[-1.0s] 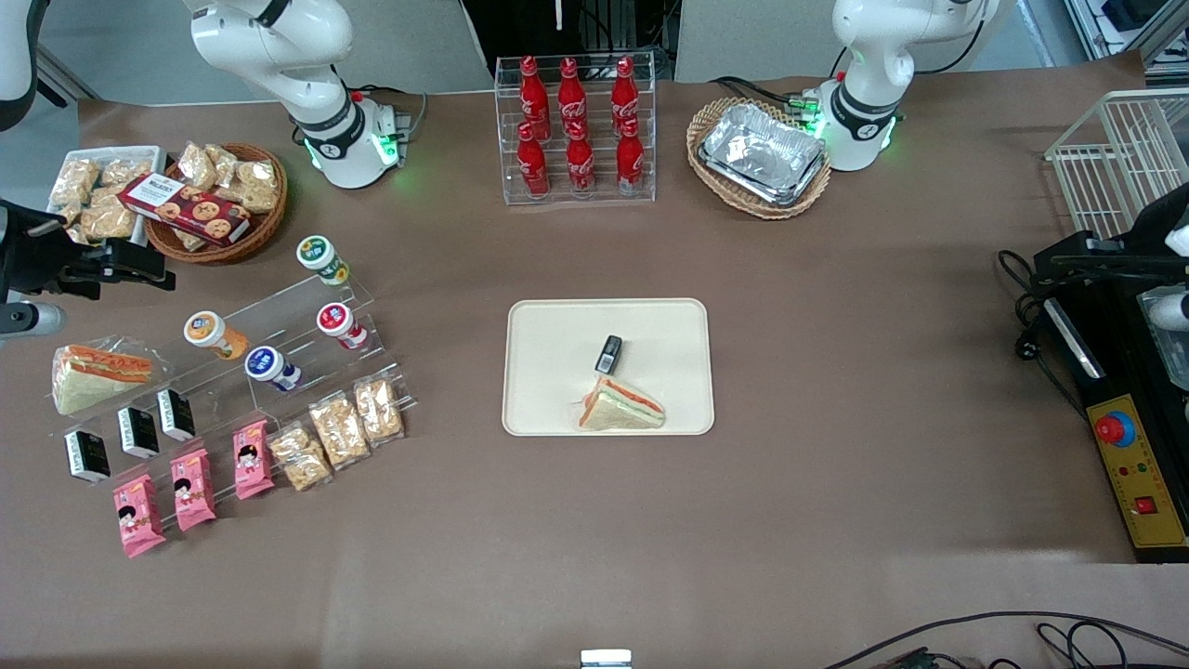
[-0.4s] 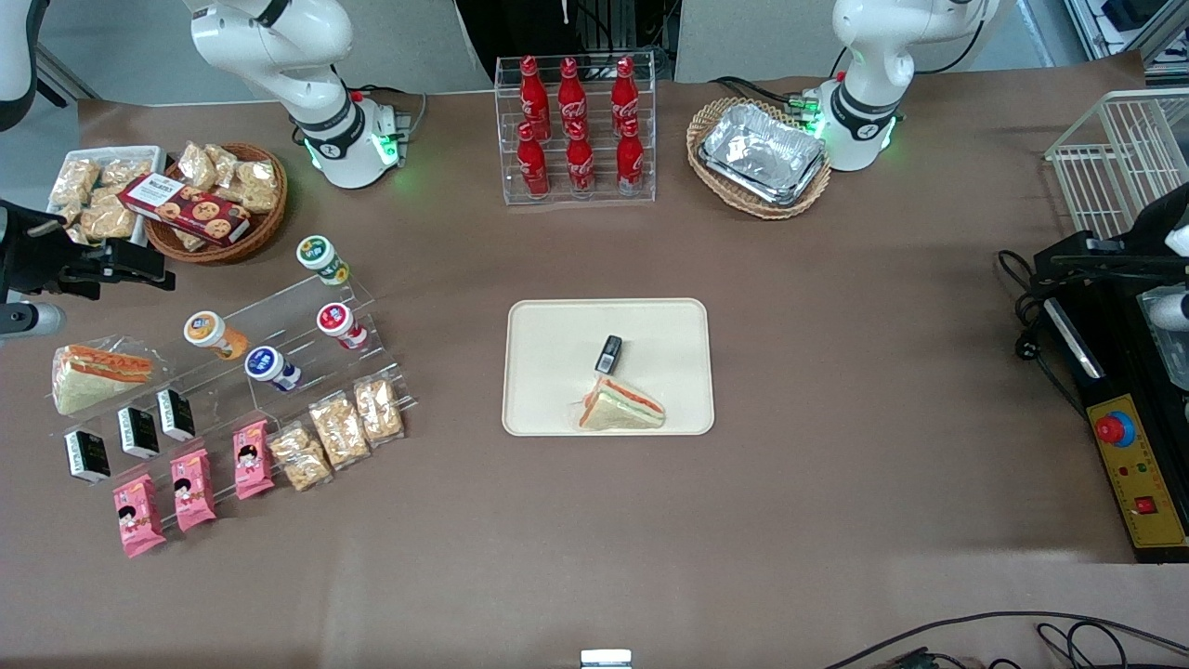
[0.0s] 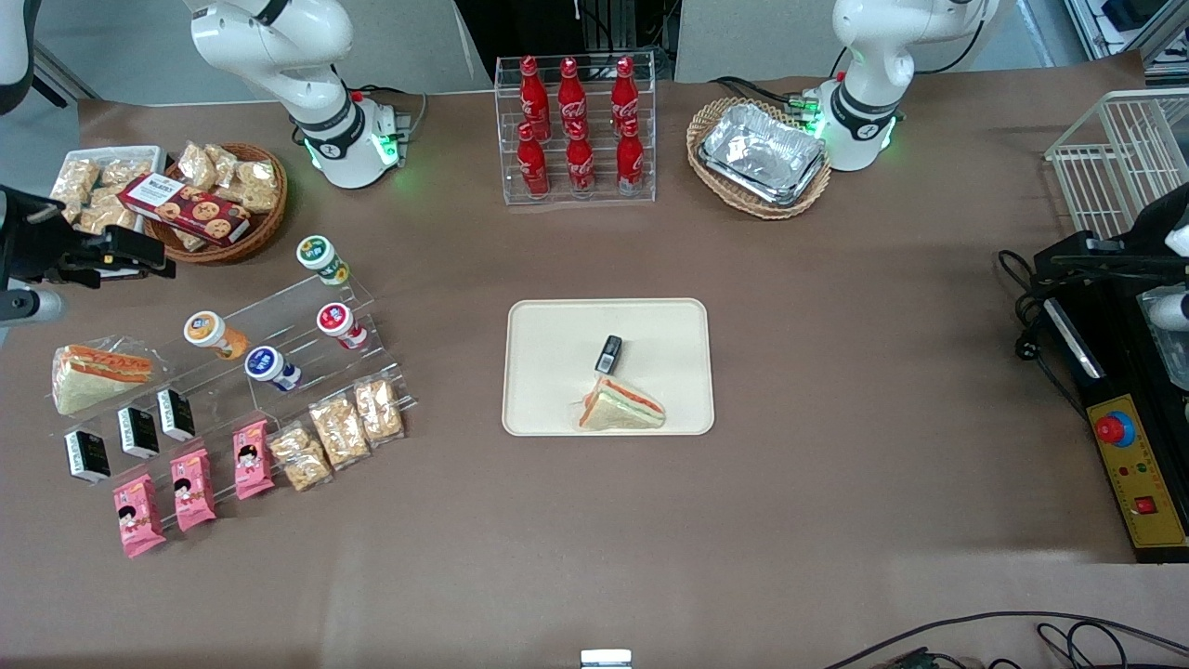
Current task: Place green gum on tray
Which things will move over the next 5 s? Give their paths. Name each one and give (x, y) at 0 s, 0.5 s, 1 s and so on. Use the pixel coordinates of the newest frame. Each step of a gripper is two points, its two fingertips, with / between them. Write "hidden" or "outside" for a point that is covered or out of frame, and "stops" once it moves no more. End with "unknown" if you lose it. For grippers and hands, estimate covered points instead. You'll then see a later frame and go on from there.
green-lidded gum bottle: (321, 258) (321, 258) (321, 258) (321, 258) (321, 258) (321, 258) (321, 258) (337, 254) (358, 249) (379, 243) hidden
gripper: (106, 280)/(174, 270) (118, 274)/(185, 259) (161, 272)/(222, 254) (221, 244)/(277, 228) (259, 244)/(312, 230) (285, 254)/(334, 241) (298, 258)/(339, 247) (301, 261)/(331, 253) (262, 255)/(297, 244) (311, 236)/(349, 229) (457, 261)/(492, 257)

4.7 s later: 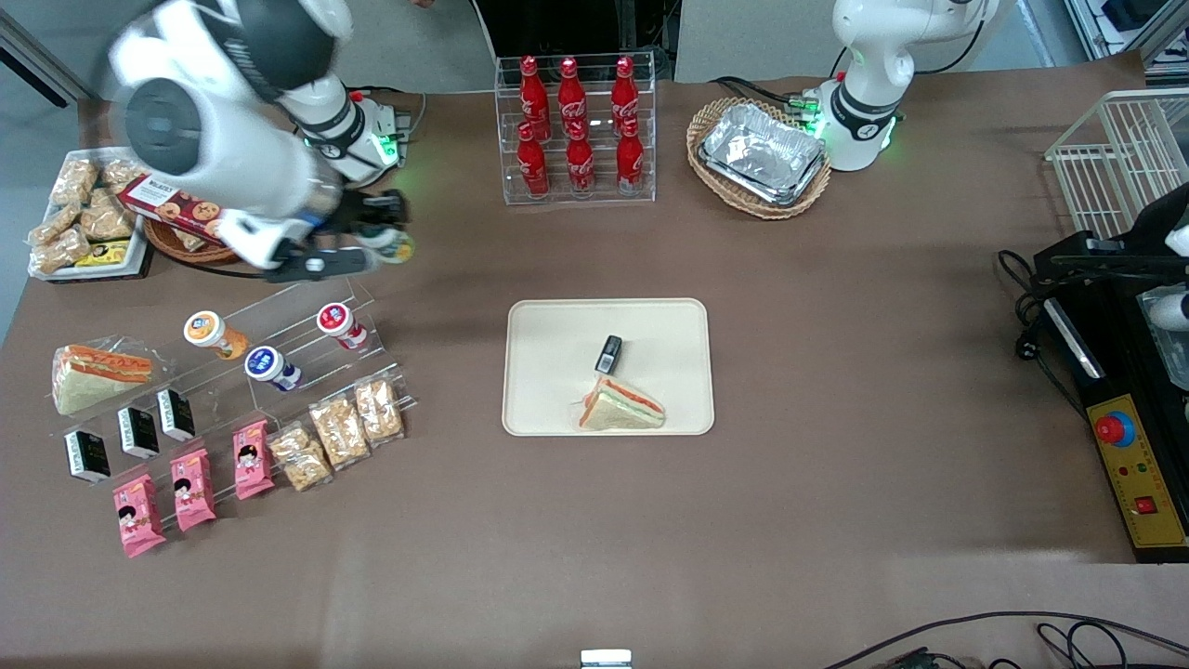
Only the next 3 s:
green-lidded gum bottle: (386, 242) hidden hidden hidden hidden hidden (531, 320)
gripper: (365, 229)/(402, 223) (494, 275)/(528, 272) (518, 301)/(548, 300) (521, 310)/(550, 309) (512, 310)/(557, 309) (479, 322)/(530, 323) (347, 310)/(405, 308)

